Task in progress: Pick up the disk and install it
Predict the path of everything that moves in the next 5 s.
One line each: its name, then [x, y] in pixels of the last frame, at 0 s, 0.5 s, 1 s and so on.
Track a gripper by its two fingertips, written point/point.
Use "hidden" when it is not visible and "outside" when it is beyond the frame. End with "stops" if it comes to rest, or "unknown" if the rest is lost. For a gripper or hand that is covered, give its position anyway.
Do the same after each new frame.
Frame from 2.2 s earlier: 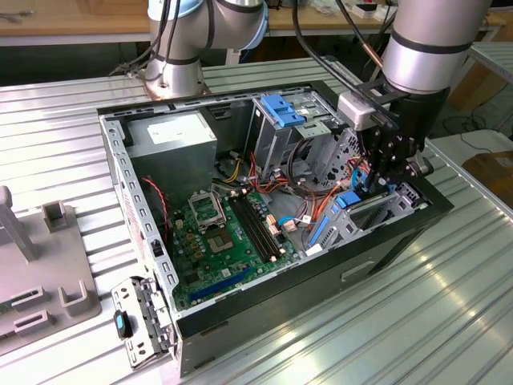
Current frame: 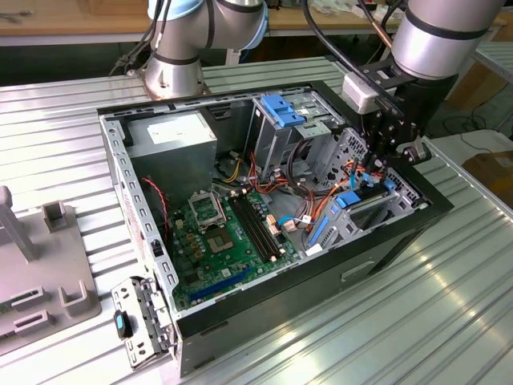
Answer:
SATA power connector with multicoloured wires: [370, 171] [372, 171] [373, 172] [374, 172] [375, 172] [376, 172] [377, 172] [378, 172] [379, 172] stops
gripper: [371, 165]/[374, 169] [370, 163]/[375, 170] [367, 160]/[378, 172] [366, 156]/[377, 169] [368, 158]/[380, 171] [370, 160]/[382, 173] [369, 160]/[381, 173] [369, 161]/[382, 173] [371, 161]/[383, 173] [375, 161]/[387, 174] [376, 161]/[389, 173]

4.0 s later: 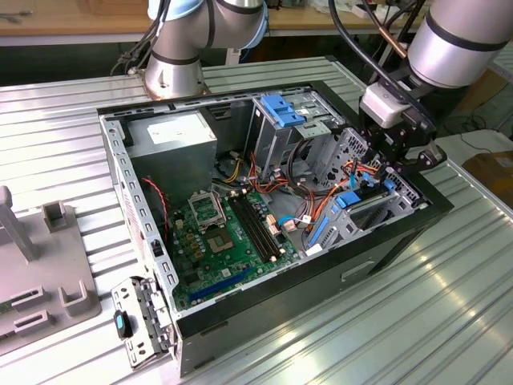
gripper: [371, 161]/[383, 173] [375, 161]/[387, 174] [376, 161]/[389, 173] [376, 164]/[390, 176] [377, 172]/[391, 184] [376, 173]/[390, 185] [376, 172]/[390, 184] [378, 171]/[392, 183] [382, 175]/[387, 179] stops

